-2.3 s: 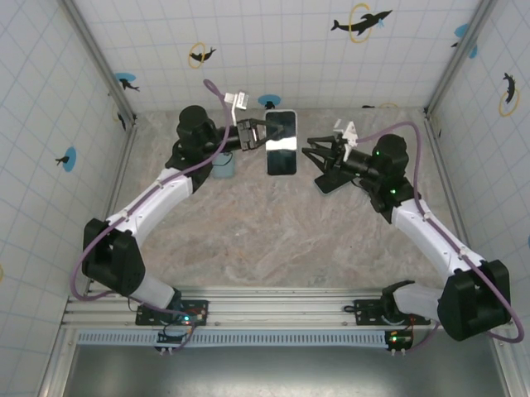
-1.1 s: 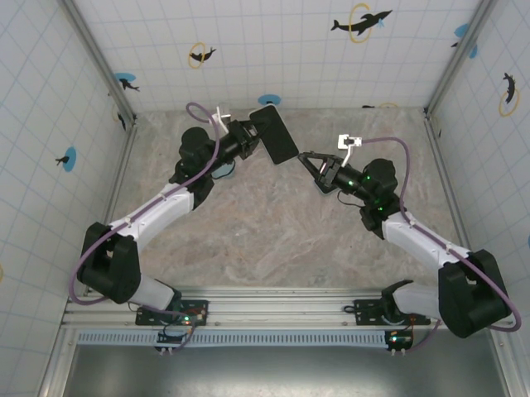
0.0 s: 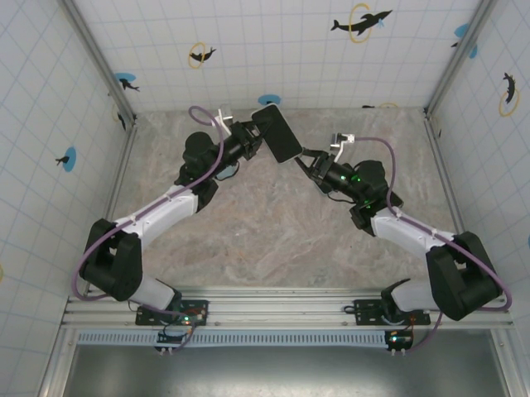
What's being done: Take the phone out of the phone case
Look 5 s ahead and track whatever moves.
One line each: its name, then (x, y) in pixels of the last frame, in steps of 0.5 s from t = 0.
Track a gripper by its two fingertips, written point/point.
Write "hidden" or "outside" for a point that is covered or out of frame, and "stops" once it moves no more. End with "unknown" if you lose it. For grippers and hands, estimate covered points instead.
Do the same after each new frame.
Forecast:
black phone: (277, 133) (279, 131) (281, 128) (284, 121) (288, 114) (284, 116) (283, 116) (282, 117) (282, 117) (278, 121) (253, 141)
clear case with white ring: (277, 133) (279, 131) (281, 128) (284, 121) (288, 114) (284, 116) (283, 116) (283, 117) (283, 117) (302, 121) (308, 133)
left gripper: (271, 123)/(267, 131) (272, 126)/(269, 134) (273, 129)/(272, 136) (283, 131)/(282, 141) (292, 133)/(293, 145) (292, 131)/(292, 143) (289, 132)/(291, 143) (288, 130)/(290, 140) (287, 128)/(288, 136) (281, 131)/(284, 135) (254, 149)/(257, 153)
right gripper: (301, 150)/(296, 158) (303, 146)/(297, 154) (304, 143)/(298, 151) (305, 138)/(299, 144) (306, 133)/(299, 138) (303, 135)/(296, 141) (301, 135)/(294, 141) (298, 137)/(293, 141) (295, 139)/(291, 141) (309, 135)/(305, 137) (314, 144)/(311, 146)

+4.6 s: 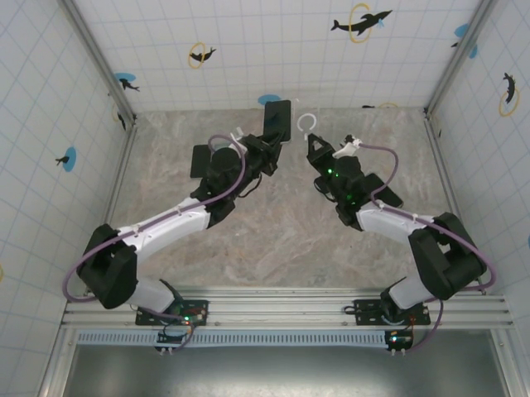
black phone: (277, 122) (247, 146) (247, 151) (248, 151) (250, 153) (251, 154) stops
clear case with white ring: (306, 122) (309, 136) (305, 146) (303, 153) (300, 159) (296, 164) (292, 166) (289, 166) (285, 165) (280, 160) (277, 158)
left gripper: (279, 131)/(283, 135) (248, 154)/(250, 158) (247, 156)/(250, 161) (247, 155)/(251, 160) (249, 157)/(252, 162) (250, 159)/(253, 165) (250, 162)/(252, 170) (246, 164)/(249, 176) (243, 160)/(243, 174) (240, 150)/(236, 163) (238, 145)/(232, 158)
right gripper: (312, 134)/(309, 136) (315, 146)/(311, 148) (312, 156)/(309, 158) (310, 163)/(307, 165) (307, 167)/(304, 170) (303, 172)/(300, 174) (300, 174)/(296, 175) (296, 172)/(293, 175) (292, 170)/(289, 174) (286, 165)/(283, 171) (283, 161)/(280, 169)

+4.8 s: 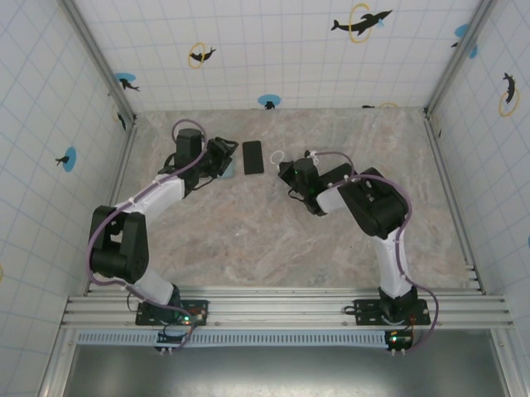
black phone in light blue case: (336, 178) (336, 178) (336, 178) (336, 178) (336, 178) (336, 178) (336, 178) (336, 178) (336, 178) (336, 178) (330, 168)
left gripper: (238, 144)/(232, 157) (238, 146)/(232, 159) (239, 147)/(233, 161) (243, 149)/(236, 163) (252, 150)/(244, 167) (253, 151)/(244, 168) (254, 152)/(245, 169) (256, 152)/(247, 168) (260, 152)/(251, 167) (264, 151)/(255, 166) (282, 151)/(275, 162)
right gripper: (282, 162)/(279, 170) (283, 159)/(281, 169) (284, 156)/(282, 168) (299, 155)/(295, 169) (325, 159)/(320, 175) (321, 162)/(325, 179) (318, 164)/(331, 182) (320, 164)/(335, 182) (322, 164)/(336, 183) (323, 164)/(338, 183) (322, 155)/(333, 172)

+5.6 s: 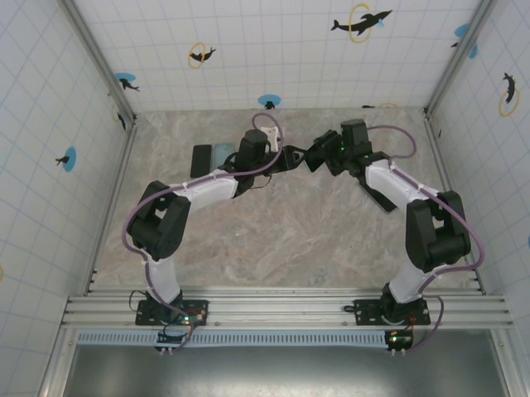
black phone in light blue case: (321, 152) (320, 154) (318, 154) (313, 149) (302, 144) (306, 142) (305, 139) (303, 136) (296, 133) (289, 130) (287, 131)
left gripper: (306, 151)/(305, 158) (305, 153)/(303, 161) (304, 153)/(302, 161) (299, 148)/(297, 155) (285, 144)/(282, 151) (286, 144)/(282, 151) (286, 141)/(282, 148) (284, 134)/(281, 143) (286, 133)/(285, 142) stops
right gripper: (319, 141)/(325, 156) (317, 142)/(323, 157) (315, 142)/(322, 156) (315, 138)/(323, 150) (321, 136)/(325, 145) (321, 135)/(325, 144) (319, 131)/(322, 141) (318, 131)/(320, 140) (311, 130)/(311, 139) (304, 129)/(302, 138) (304, 130)/(302, 139)

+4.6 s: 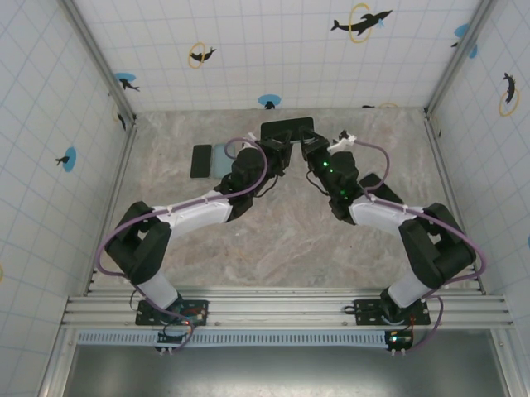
black phone in light blue case: (287, 130) (287, 131) (287, 132) (285, 125) (282, 118) (283, 114) (283, 112) (283, 109) (288, 104) (291, 111) (288, 133)
left gripper: (289, 132)/(291, 141) (284, 134)/(287, 141) (278, 136)/(282, 141) (278, 127)/(278, 134) (277, 118)/(273, 126) (277, 113)/(273, 123) (277, 112)/(273, 121) (278, 109)/(274, 118) (282, 104)/(278, 113) (286, 111)/(282, 118) (284, 133)/(280, 139)
right gripper: (303, 129)/(301, 138) (304, 130)/(302, 139) (306, 131)/(303, 140) (303, 135)/(300, 141) (300, 138)/(296, 141) (298, 136)/(295, 138) (298, 132)/(294, 135) (299, 128)/(296, 130) (307, 124)/(299, 127) (315, 132)/(307, 137) (312, 149)/(307, 159)

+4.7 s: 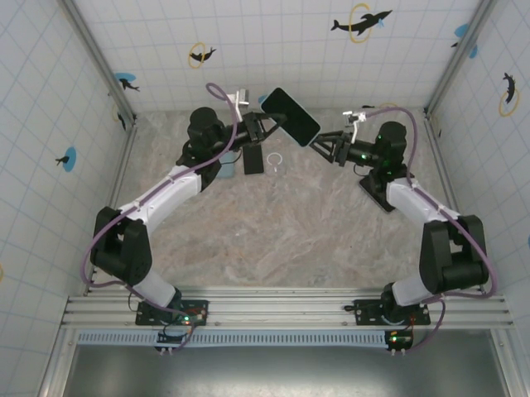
black phone in light blue case: (290, 117) (287, 144) (284, 168) (282, 174) (281, 174) (280, 173) (280, 172) (279, 173) (279, 173) (286, 180) (288, 160)
left gripper: (286, 117)/(282, 123) (283, 144)/(278, 149) (280, 167)/(275, 171) (278, 173)/(273, 176) (278, 173)/(273, 177) (277, 172)/(272, 176) (277, 171)/(272, 175) (276, 172)/(272, 176) (277, 173)/(272, 176) (283, 179)/(278, 182) (286, 158)/(281, 162)
right gripper: (316, 136)/(311, 144) (309, 158)/(305, 168) (303, 177)/(300, 189) (299, 184)/(294, 196) (299, 188)/(293, 200) (298, 187)/(291, 198) (297, 186)/(291, 198) (296, 183)/(291, 196) (295, 177)/(296, 186) (298, 163)/(301, 171) (318, 162)/(312, 169)

